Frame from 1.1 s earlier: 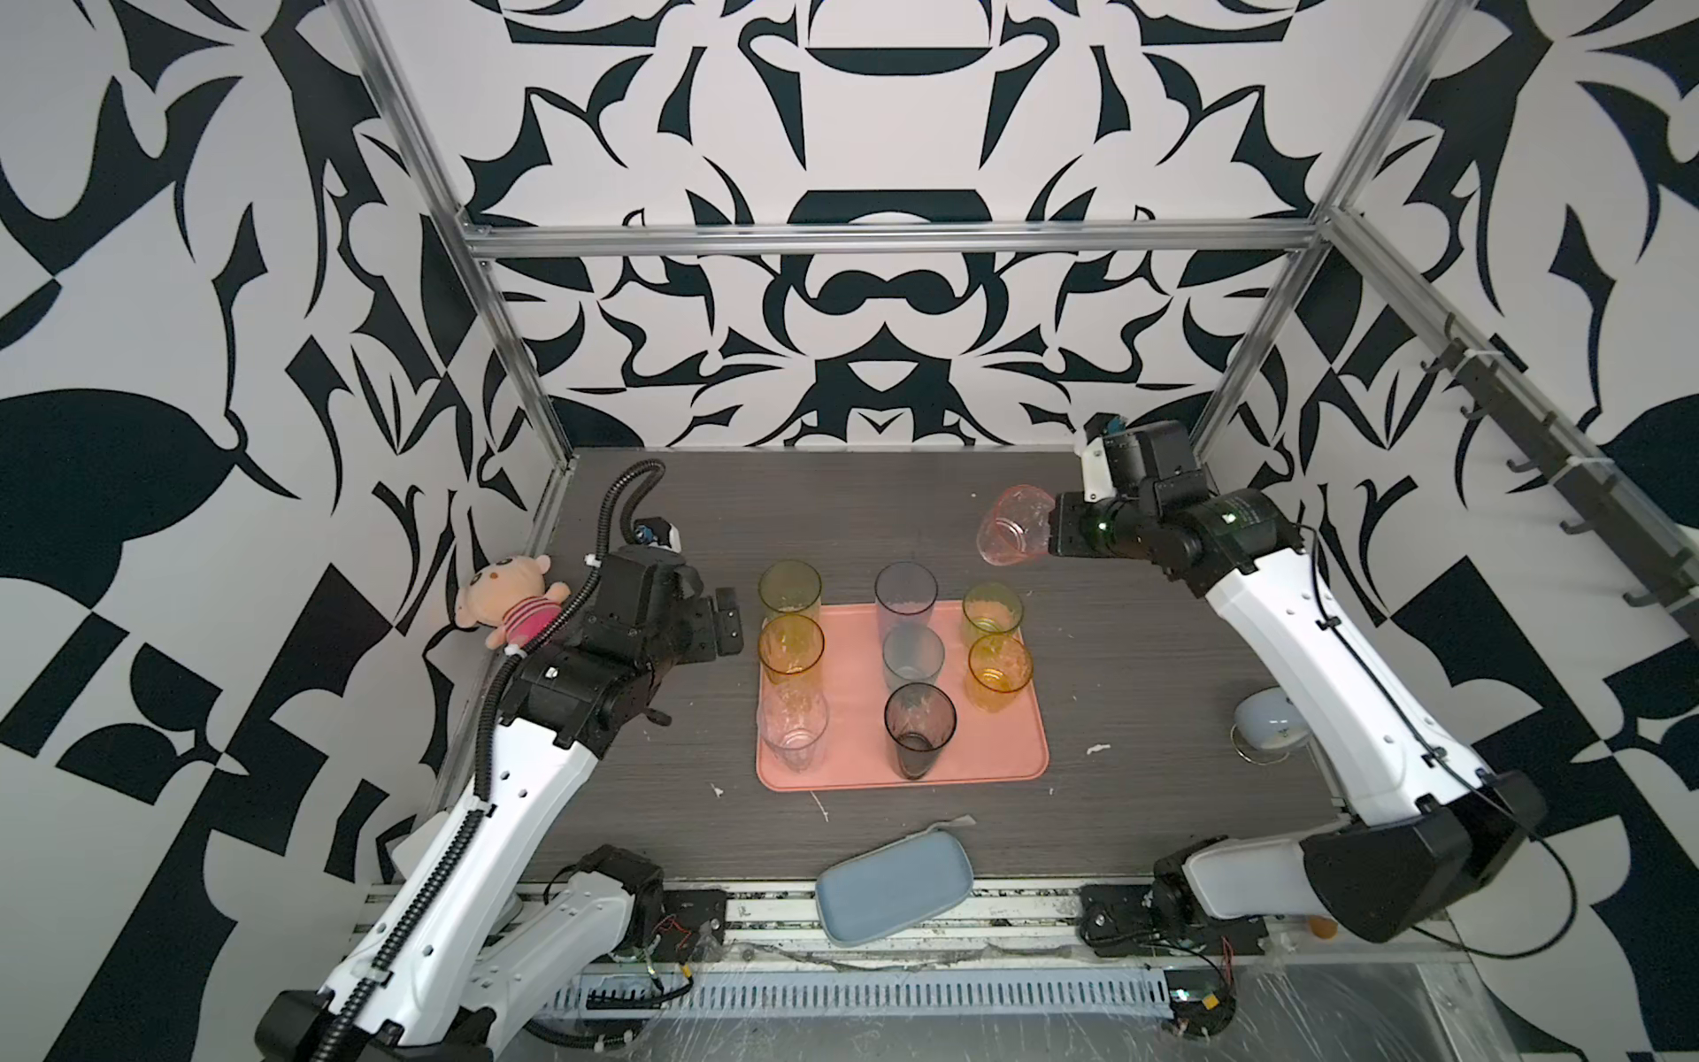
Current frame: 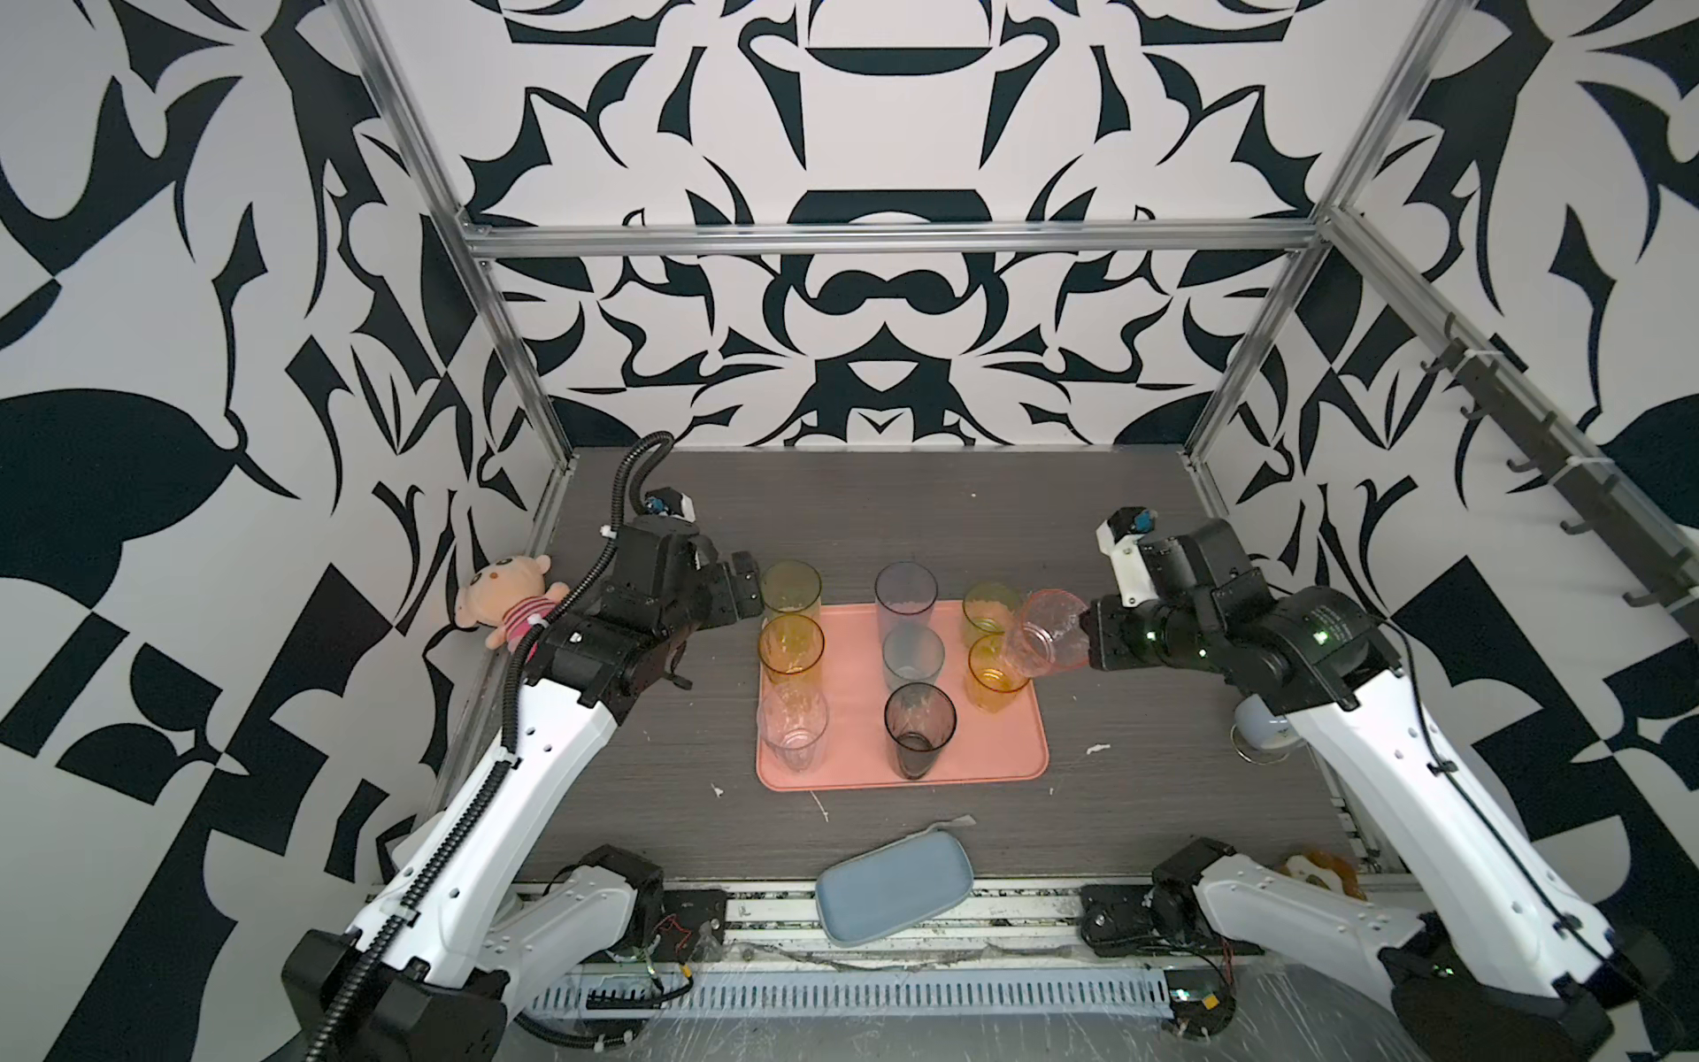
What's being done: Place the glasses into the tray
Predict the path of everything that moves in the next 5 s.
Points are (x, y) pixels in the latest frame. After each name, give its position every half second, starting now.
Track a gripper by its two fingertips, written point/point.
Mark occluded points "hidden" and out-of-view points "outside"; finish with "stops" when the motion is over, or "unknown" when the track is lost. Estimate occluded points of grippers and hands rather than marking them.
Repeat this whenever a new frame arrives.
pink translucent glass: (1046, 635) (1035, 696) (1022, 725) stops
robot's left gripper: (681, 582)/(756, 568) (682, 582)/(756, 568) (683, 583)/(757, 568) (684, 590)/(757, 575) (684, 591)/(757, 576) (683, 592)/(756, 576) (681, 591)/(755, 576) (661, 578)/(737, 561) (618, 542)/(699, 525) (577, 560)/(655, 543) (578, 586)/(652, 571)
robot's right gripper: (1086, 626)/(1087, 626) (1070, 688)/(1071, 688) (1057, 716)/(1059, 716) (1046, 723)/(1047, 723) (1044, 726)/(1046, 726) (1043, 729)/(1045, 728) (1034, 719)/(1060, 716) (1040, 643)/(1086, 636) (1100, 556)/(1180, 567) (1115, 569)/(1189, 583) (1090, 598)/(1161, 604)

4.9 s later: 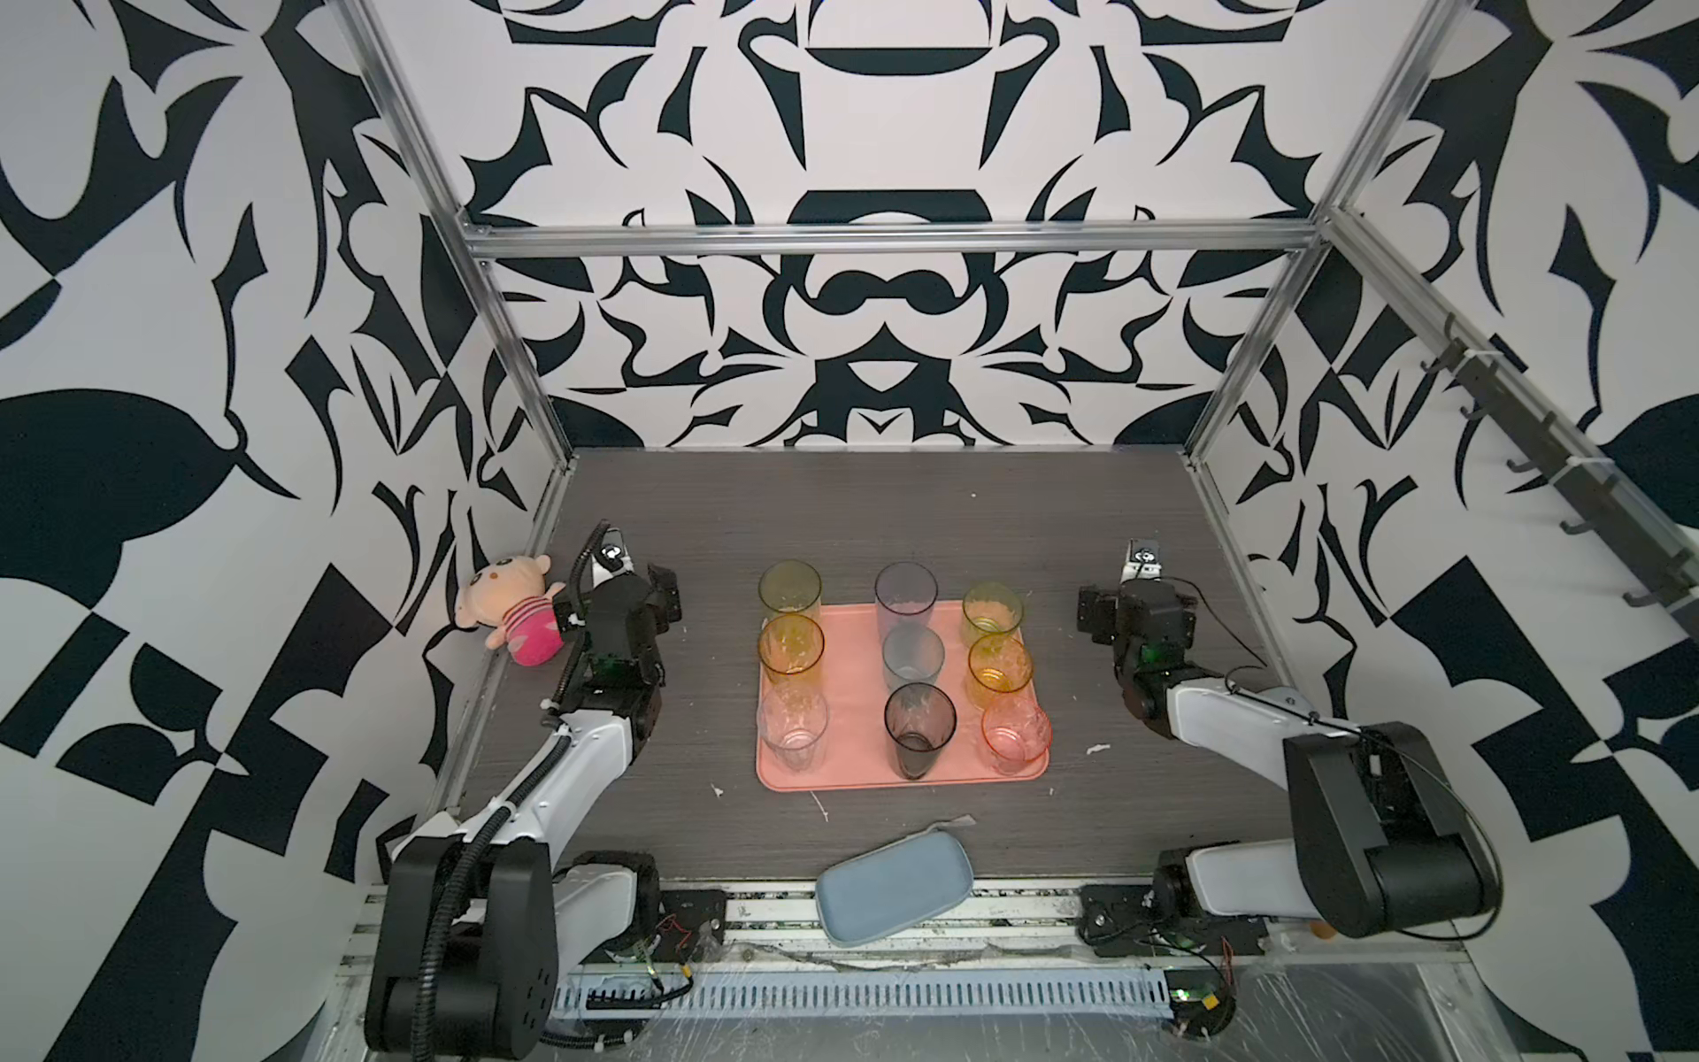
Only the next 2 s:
robot's left gripper: (574, 582)/(649, 567) (586, 590)/(658, 574) (602, 578)/(672, 567) (613, 592)/(680, 583) (613, 610)/(679, 599)
robot's right gripper: (1096, 588)/(1167, 595) (1076, 611)/(1143, 613) stops

